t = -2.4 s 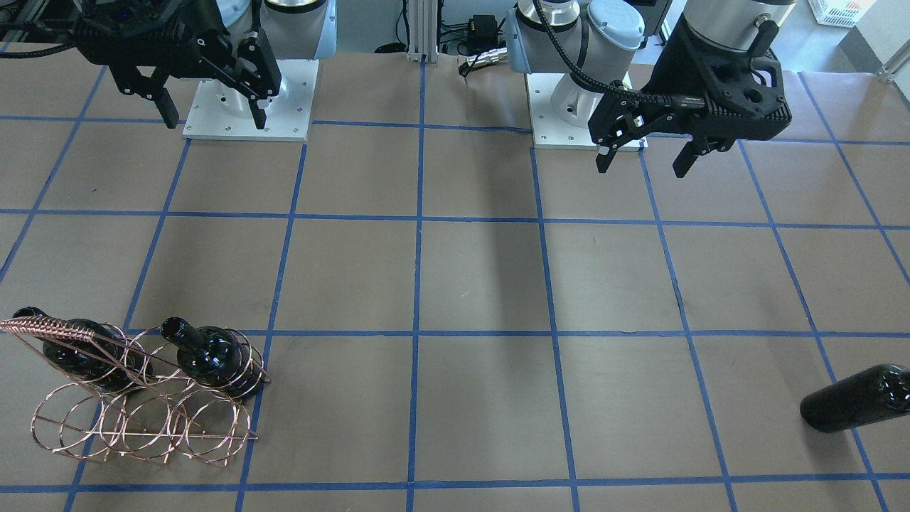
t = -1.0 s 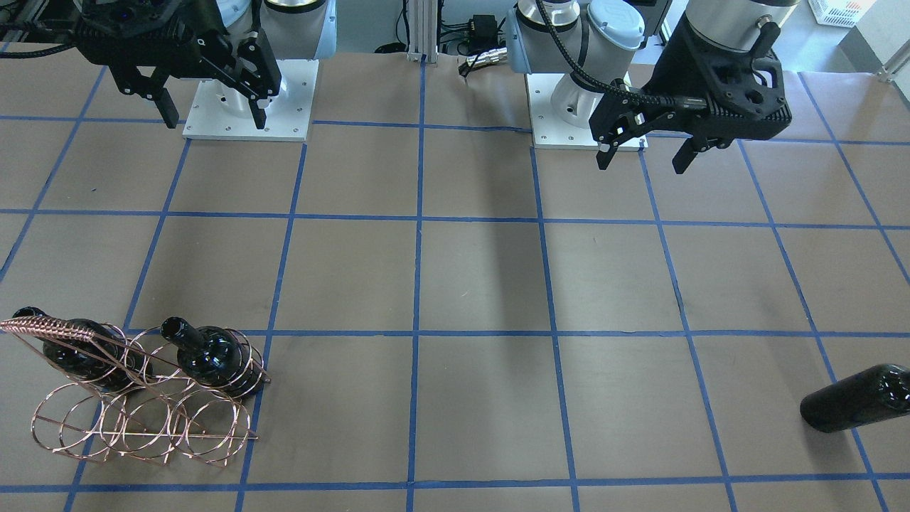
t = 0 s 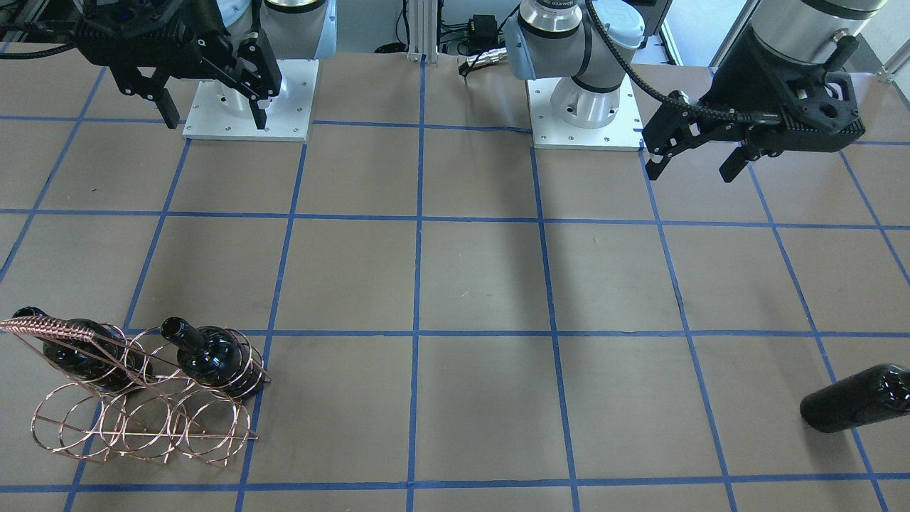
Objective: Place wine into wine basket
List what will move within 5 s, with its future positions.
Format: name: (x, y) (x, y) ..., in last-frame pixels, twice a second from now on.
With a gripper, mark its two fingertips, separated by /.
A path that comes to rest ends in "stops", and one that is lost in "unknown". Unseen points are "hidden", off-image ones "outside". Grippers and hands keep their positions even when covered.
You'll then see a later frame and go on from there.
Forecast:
dark wine bottle: (870, 394) (870, 394) (870, 394) (870, 394) (870, 394) (870, 394) (870, 394) (869, 394) (862, 391) (819, 373) (776, 356)
robot's left gripper: (721, 178)/(652, 176) (809, 198)/(736, 190) outside/(845, 230) outside outside outside outside outside outside outside/(904, 362) (848, 330)/(825, 329)

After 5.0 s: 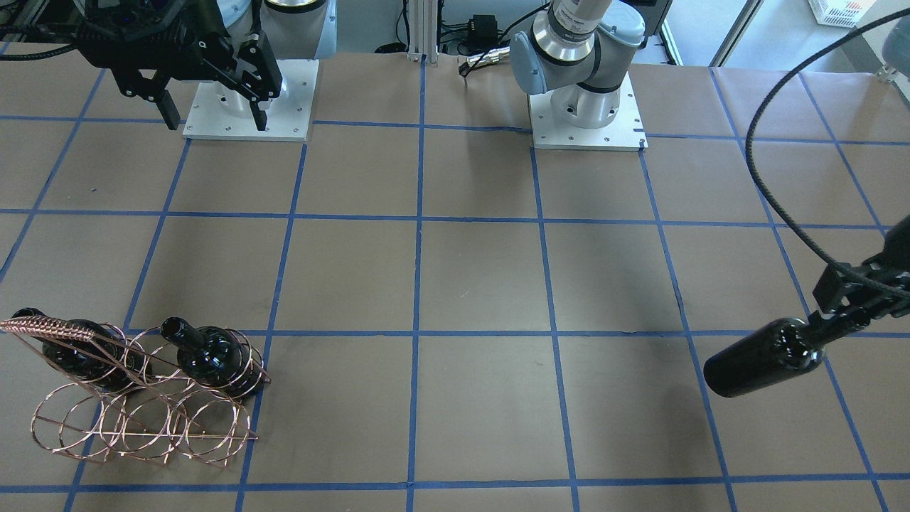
dark wine bottle: (772, 354) (650, 314) (547, 276) (502, 265) (491, 263) (490, 260) stops
robot's left gripper: (839, 327)/(817, 325) (707, 282)/(683, 281) (575, 245)/(552, 242) (527, 238)/(506, 235) (513, 238)/(492, 235) (512, 236)/(492, 233) (511, 235)/(491, 232) (514, 235)/(487, 232) (541, 217)/(480, 209) (628, 198)/(559, 196) (718, 209)/(649, 210)
robot's right gripper: (262, 129)/(181, 128) (262, 129)/(181, 128) (262, 129)/(181, 128) (262, 129)/(181, 128) (261, 130)/(180, 128) (261, 130)/(180, 129) (262, 130)/(181, 128) (262, 128)/(181, 126) (262, 129)/(182, 126) (277, 142)/(200, 136) (396, 164)/(327, 152)

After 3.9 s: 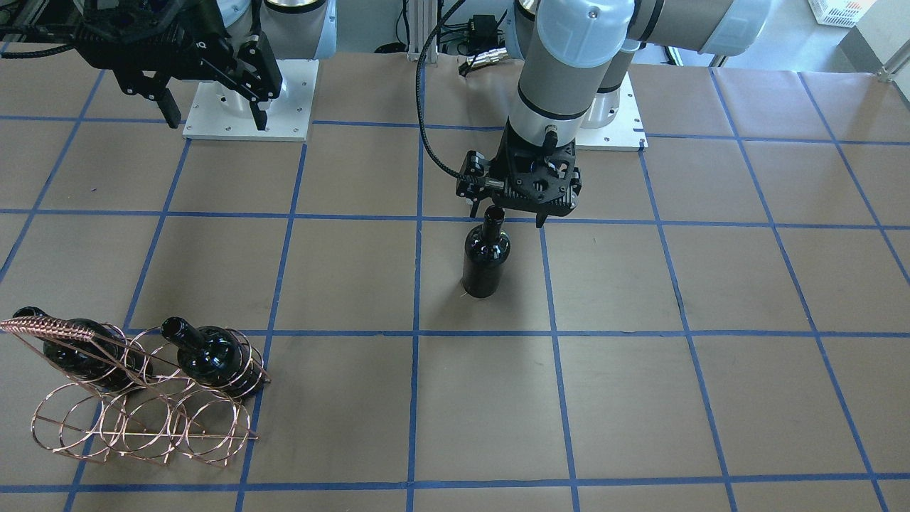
dark wine bottle: (486, 255) (486, 255) (486, 255) (486, 255) (486, 255) (486, 255) (485, 254) (482, 252) (460, 248) (336, 235) (211, 221)
robot's left gripper: (536, 223)/(477, 214) (610, 197)/(542, 193) (711, 208)/(643, 209) (721, 204)/(653, 206) (720, 203)/(652, 204) (717, 202)/(649, 203) (714, 199)/(646, 200) (714, 198)/(646, 198) (712, 198)/(645, 199) (706, 198)/(639, 197) (669, 187)/(600, 183)
robot's right gripper: (262, 129)/(182, 126) (270, 138)/(192, 132) (374, 163)/(303, 151) (487, 168)/(424, 159) (516, 206)/(455, 197) (520, 230)/(463, 223) (508, 230)/(477, 226) (504, 226)/(481, 223) (482, 214)/(461, 212) (359, 181)/(334, 179) (197, 172)/(169, 171)

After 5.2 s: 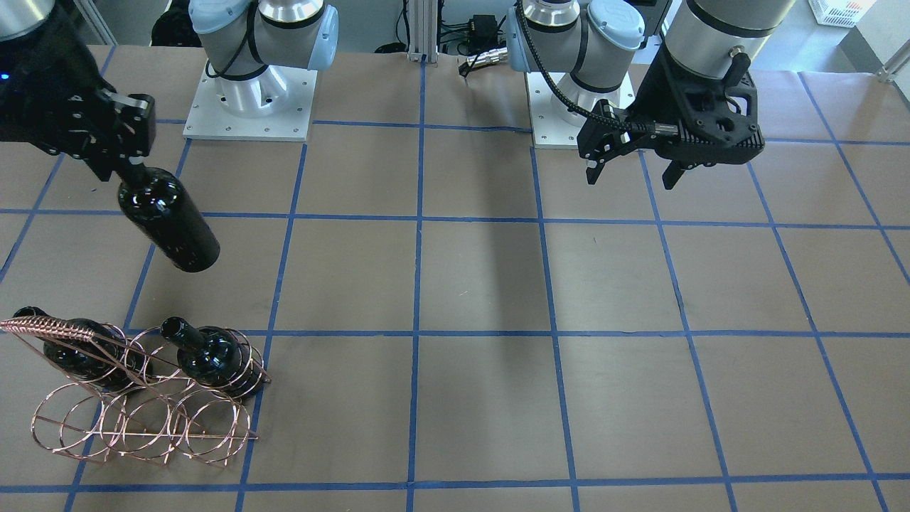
dark wine bottle: (165, 216) (147, 262) (130, 309) (122, 334) (126, 337) (132, 341) (148, 348) stops
robot's right gripper: (141, 174)/(112, 174) (72, 217)/(39, 217) (67, 289)/(35, 290) (76, 305)/(44, 306) (79, 309)/(48, 311) (92, 322)/(62, 324) (120, 332)/(93, 335) (133, 337)/(106, 340) (129, 276)/(48, 281) (193, 142)/(110, 139) (244, 103)/(166, 96)

